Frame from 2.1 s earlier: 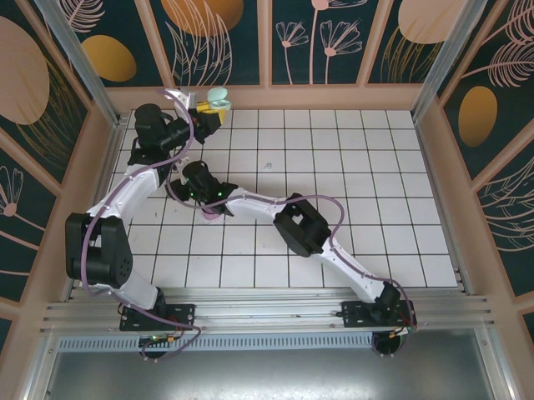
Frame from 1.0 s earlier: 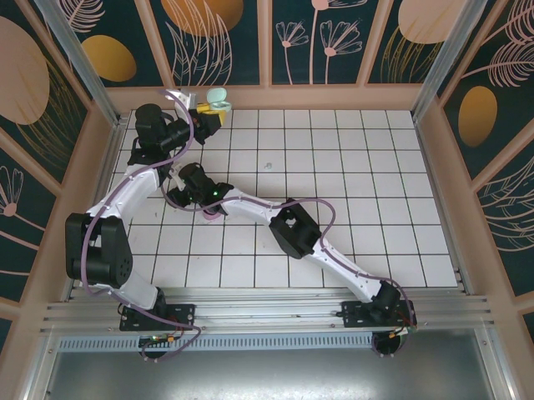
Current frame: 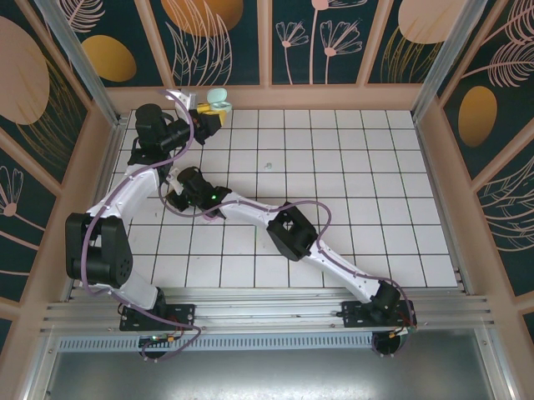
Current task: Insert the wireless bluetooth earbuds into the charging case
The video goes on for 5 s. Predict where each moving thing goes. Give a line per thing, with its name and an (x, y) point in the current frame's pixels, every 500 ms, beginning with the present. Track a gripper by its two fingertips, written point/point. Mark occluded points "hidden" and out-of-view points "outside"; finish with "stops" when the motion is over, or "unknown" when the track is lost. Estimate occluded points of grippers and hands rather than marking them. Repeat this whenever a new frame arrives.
mint green charging case: (219, 102) (219, 104) (216, 111) (208, 125) (199, 139) (194, 147) (190, 148) (197, 157) (217, 165) (239, 173) (242, 173)
robot's left gripper: (216, 108)/(222, 112) (216, 109)/(222, 112) (217, 115)/(222, 119) (216, 127)/(221, 131) (200, 148)/(207, 152) (192, 153)/(199, 157) (188, 154)/(196, 158) (194, 161)/(201, 165) (218, 173)/(224, 179) (237, 176)/(242, 184) (242, 177)/(247, 185)
robot's right gripper: (169, 195)/(172, 193) (186, 194)/(188, 193) (237, 186)/(238, 186) (245, 187)/(250, 186) (226, 195)/(232, 196) (223, 195)/(230, 196) (221, 195)/(227, 195) (239, 200)/(242, 200) (268, 174)/(270, 174) (264, 182)/(265, 182) (245, 180)/(247, 180)

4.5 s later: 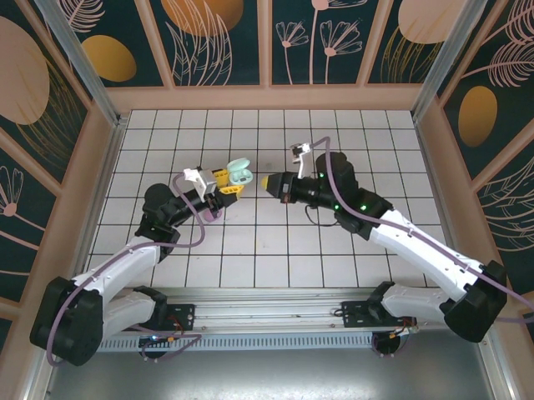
mint green charging case: (239, 173) (242, 173) (244, 173) (244, 174) (244, 174) (243, 175) (243, 176) (241, 177) (238, 182) stops
robot's left gripper: (237, 176)/(241, 184) (242, 177)/(247, 185) (242, 177)/(246, 185) (242, 178)/(246, 186) (242, 179)/(246, 186) (242, 180)/(247, 188) (242, 180)/(246, 188) (239, 181)/(244, 189) (235, 187)/(240, 195) stops
robot's right gripper: (264, 181)/(266, 181) (245, 180)/(247, 180) (237, 178)/(239, 178) (236, 175)/(239, 174) (234, 175)/(238, 174) (234, 177)/(240, 175) (236, 176)/(244, 174) (246, 166)/(253, 164) (296, 142)/(304, 143) (283, 165)/(287, 166) (271, 163)/(278, 165)

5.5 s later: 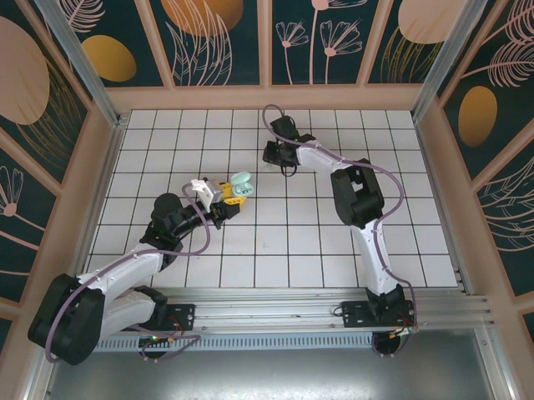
robot's right gripper: (268, 157)/(275, 159) (266, 163)/(272, 164) (266, 163)/(269, 163) (265, 164)/(271, 165) (266, 165)/(270, 166) (272, 163)/(275, 163) (280, 149)/(283, 149) (280, 164)/(282, 163) (258, 176)/(260, 175) (252, 175)/(254, 174) (252, 177)/(254, 176)

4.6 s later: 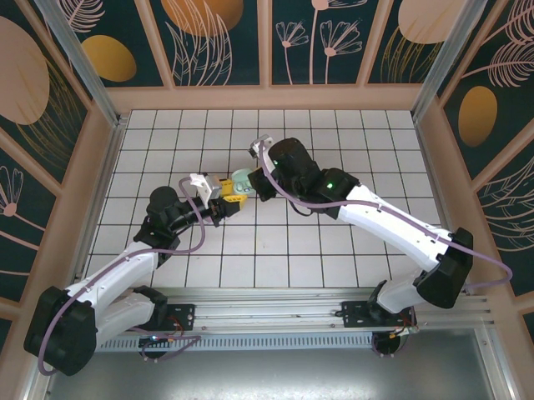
robot's right gripper: (252, 176)/(254, 174) (252, 177)/(255, 175) (254, 175)/(256, 173) (253, 176)/(255, 175) (251, 179)/(253, 178) (246, 182)/(252, 178) (244, 181)/(251, 177) (242, 179)/(250, 174) stops

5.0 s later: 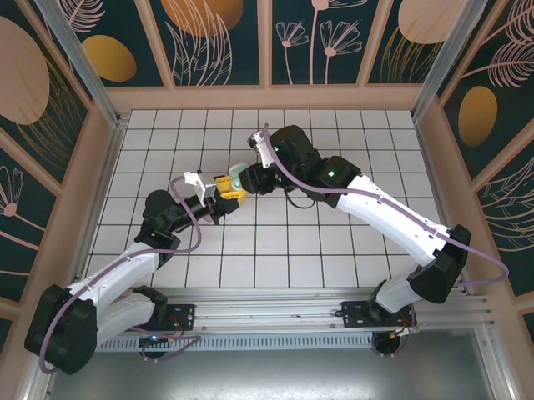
mint green charging case: (241, 177) (242, 178) (242, 178) (242, 178) (242, 179) (242, 179) (244, 180) (245, 182) (251, 186) (251, 183) (251, 180)
mint green earbud: (238, 182) (239, 184) (239, 184) (238, 184) (238, 185) (238, 185) (239, 186) (241, 188) (247, 189) hidden hidden
mint green earbud: hidden (248, 183) (248, 183) (247, 183) (246, 184) (247, 184) (249, 185) (251, 187) (257, 189) hidden hidden
robot's right gripper: (242, 178)/(250, 174) (248, 171)/(256, 167) (248, 170)/(256, 168) (253, 177)/(261, 174) (250, 182)/(258, 179) (251, 180)/(256, 178) (255, 178)/(259, 176) (270, 168)/(274, 167) (253, 167)/(256, 166) (265, 178)/(273, 177) (257, 177)/(262, 180)

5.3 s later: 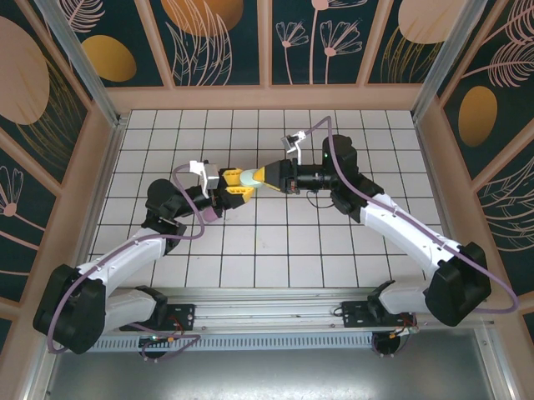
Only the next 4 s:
mint green charging case: (251, 178) (274, 186) (293, 194) (297, 201) (301, 209) (304, 213) stops
robot's left gripper: (250, 178)/(253, 186) (236, 167)/(248, 186) (223, 175)/(239, 191) (223, 177)/(239, 192) (206, 172)/(230, 185) (155, 179)/(185, 177) (144, 188)/(174, 184) (141, 182)/(171, 177) (142, 182)/(172, 178)
robot's right gripper: (256, 177)/(258, 179) (270, 169)/(273, 172) (302, 200)/(306, 203) (303, 210)/(309, 213) (306, 198)/(327, 205) (360, 180)/(389, 186) (370, 188)/(398, 196) (363, 181)/(390, 186) (361, 180)/(389, 185)

